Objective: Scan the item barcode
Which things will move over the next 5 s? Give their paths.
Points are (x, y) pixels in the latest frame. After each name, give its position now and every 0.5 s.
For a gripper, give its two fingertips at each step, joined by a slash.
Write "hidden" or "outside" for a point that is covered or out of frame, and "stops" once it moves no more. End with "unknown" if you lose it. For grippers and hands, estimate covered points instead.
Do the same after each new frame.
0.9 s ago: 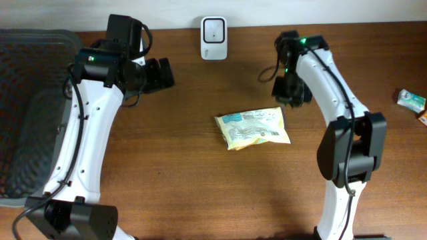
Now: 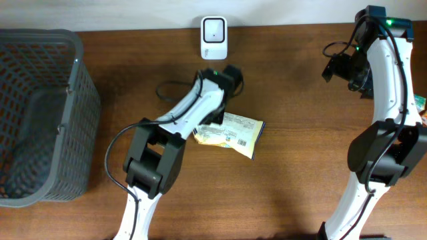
yellow wipes packet: (229, 133) (229, 133) hidden (210, 106) (217, 108) (223, 109) (230, 111) (227, 97) (214, 32) (227, 31) (297, 55)
robot's left gripper: (200, 123)/(200, 123) (181, 122)/(207, 120) (146, 59)/(146, 59) (227, 100)/(237, 101) (203, 109)/(203, 109) (173, 101)/(200, 95) (147, 96)/(176, 89) stops
robot's right gripper: (329, 81)/(359, 96) (329, 81)/(359, 96) (329, 81)/(359, 96) (329, 81)/(359, 96) (329, 81)/(359, 96) (329, 81)/(359, 96) (264, 77)/(288, 73) (231, 104)/(231, 103) (213, 38)/(213, 38) (227, 42)/(228, 42) (377, 48)/(377, 48)

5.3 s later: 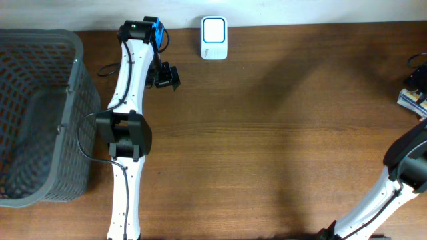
robot's left gripper: (147, 96)/(175, 89) (147, 96)/(175, 89) (147, 96)/(175, 89) (147, 96)/(175, 89) (147, 96)/(175, 89) (152, 76)/(184, 72) (137, 147)/(172, 155) (112, 152)/(148, 150) stops
robot's right gripper: (416, 88)/outside (373, 122)/(415, 148) (332, 130)/(372, 140) (304, 141)/(338, 139) (302, 144)/(334, 145) stops

